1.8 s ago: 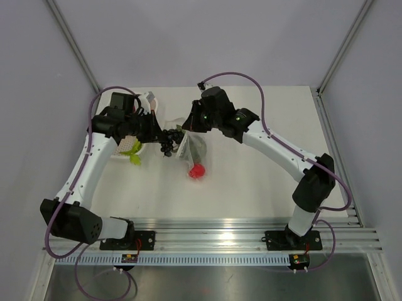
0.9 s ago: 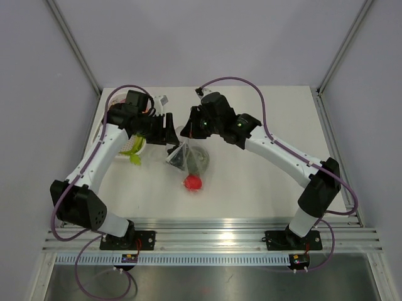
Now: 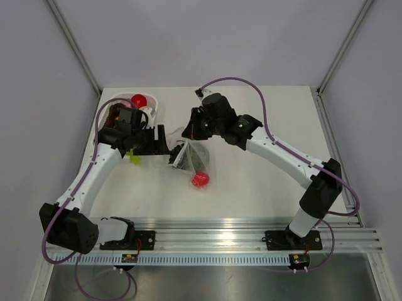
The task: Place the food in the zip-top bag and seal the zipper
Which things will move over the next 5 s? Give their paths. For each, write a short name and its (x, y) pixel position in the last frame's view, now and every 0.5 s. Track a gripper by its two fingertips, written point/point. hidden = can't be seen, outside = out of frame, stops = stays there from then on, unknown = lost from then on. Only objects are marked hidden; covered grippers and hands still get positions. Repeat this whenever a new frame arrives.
clear zip-top bag with white dots: (188, 157) (194, 159) (195, 160) (191, 161) (188, 163) (198, 168) (204, 176) (206, 183) (207, 185) (205, 180) (201, 172)
bunch of dark grapes: (178, 156) (184, 158) (189, 162) (184, 165) (181, 167) (194, 171) (200, 179) (202, 185) (203, 187) (205, 183) (203, 177)
round green melon: (196, 157) (200, 160) (201, 160) (196, 163) (190, 165) (196, 168) (200, 175) (201, 182) (201, 184) (197, 180) (189, 179)
red tomato: (200, 179) (206, 180) (209, 180) (201, 184) (195, 186) (208, 191) (216, 198) (219, 203) (220, 204) (218, 200) (213, 191)
robot's left gripper: (152, 153)/(169, 152) (172, 150)/(172, 150) (181, 144)/(181, 144) (180, 142)/(180, 142) (175, 143)/(180, 138) (152, 128)/(167, 127) (174, 138)/(179, 149) (178, 148)/(180, 159) (186, 158)/(186, 165) (186, 158)/(186, 159) (186, 155)/(186, 156)
robot's right gripper: (183, 135)/(183, 135) (188, 142)/(193, 141) (181, 157)/(199, 149) (181, 172)/(198, 158) (190, 161)/(190, 161) (205, 160)/(205, 160) (209, 168)/(209, 168) (210, 178)/(210, 178) (210, 178)/(210, 178) (211, 180)/(216, 162) (196, 163)/(202, 141)

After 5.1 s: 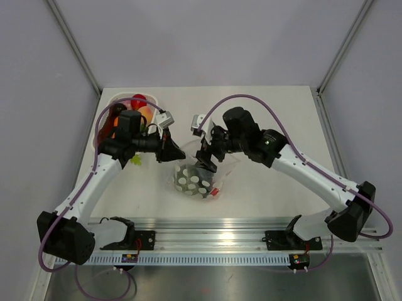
clear zip-top bag with white dots: (200, 171) (201, 171) (201, 174) (203, 177) (204, 178) (204, 178) (204, 179) (204, 179) (204, 179) (201, 181) (195, 175)
bunch of dark grapes: (202, 176) (203, 176) (204, 176) (208, 179) (211, 180) (212, 181) (212, 183) (212, 183) (211, 183) (209, 185) (202, 181)
robot's left gripper: (186, 155)/(186, 156) (186, 156)/(186, 156) (185, 156)/(185, 157) (183, 153)/(185, 161) (184, 157)/(186, 165) (190, 158)/(191, 162) (191, 163)/(191, 163) (191, 163)/(191, 163) (191, 163)/(191, 163) (190, 162)/(190, 162) (180, 152)/(180, 152)
robot's right gripper: (195, 165)/(201, 143) (190, 164)/(195, 141) (183, 160)/(185, 142) (187, 158)/(187, 158) (196, 158)/(196, 158) (196, 159)/(196, 159) (193, 161)/(194, 151) (184, 160)/(185, 148) (185, 154)/(185, 154) (196, 161)/(196, 161) (216, 167)/(216, 167)

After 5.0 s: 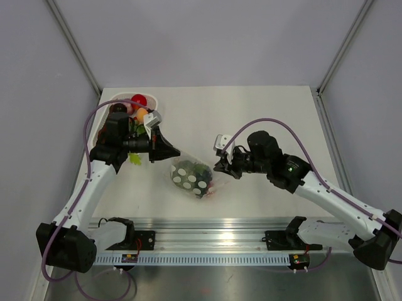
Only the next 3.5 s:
clear zip-top bag with white dots: (195, 176) (194, 168) (193, 164) (205, 147) (226, 137) (219, 146) (215, 151) (215, 151)
bunch of dark grapes: (202, 181) (199, 175) (197, 171) (212, 160) (237, 145) (232, 155) (229, 160) (229, 160)
round green melon: (184, 174) (182, 167) (180, 162) (193, 148) (228, 130) (225, 134) stops
red tomato: (207, 187) (204, 183) (201, 179) (208, 167) (246, 149) stops
robot's left gripper: (180, 152)/(180, 152) (176, 142)/(176, 142) (174, 136)/(174, 136) (193, 116)/(193, 116) (193, 93)/(201, 101) (164, 95)/(179, 103) (151, 135)/(170, 139) (142, 148)/(162, 151)
robot's right gripper: (215, 166)/(215, 166) (233, 174)/(233, 174) (234, 174)/(234, 174) (247, 148)/(247, 148) (232, 155)/(246, 142) (234, 155)/(254, 144) (246, 149)/(269, 150) (249, 151)/(272, 156)

